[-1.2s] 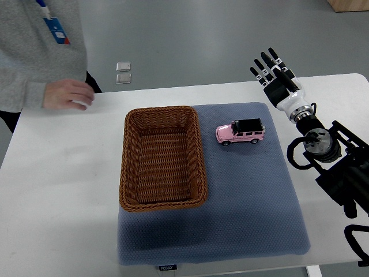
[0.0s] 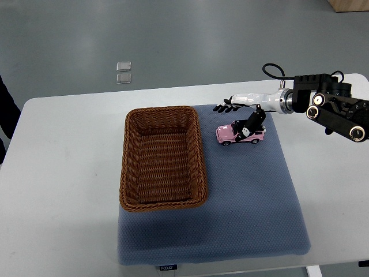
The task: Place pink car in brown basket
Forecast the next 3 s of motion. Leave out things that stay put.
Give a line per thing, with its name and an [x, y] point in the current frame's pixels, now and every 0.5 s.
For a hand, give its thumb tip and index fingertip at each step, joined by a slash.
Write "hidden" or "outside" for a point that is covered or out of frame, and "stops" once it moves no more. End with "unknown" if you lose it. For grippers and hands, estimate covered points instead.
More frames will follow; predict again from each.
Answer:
pink toy car: [240, 132] [240, 132] [240, 132] [219, 121] [186, 103] [173, 130] [161, 157]
black and white robot hand: [238, 139]/[215, 110] [246, 141]/[227, 116] [246, 140]/[233, 120] [228, 128]/[215, 108] [197, 109]/[180, 88] [184, 134]/[166, 114] [172, 158]/[152, 140]

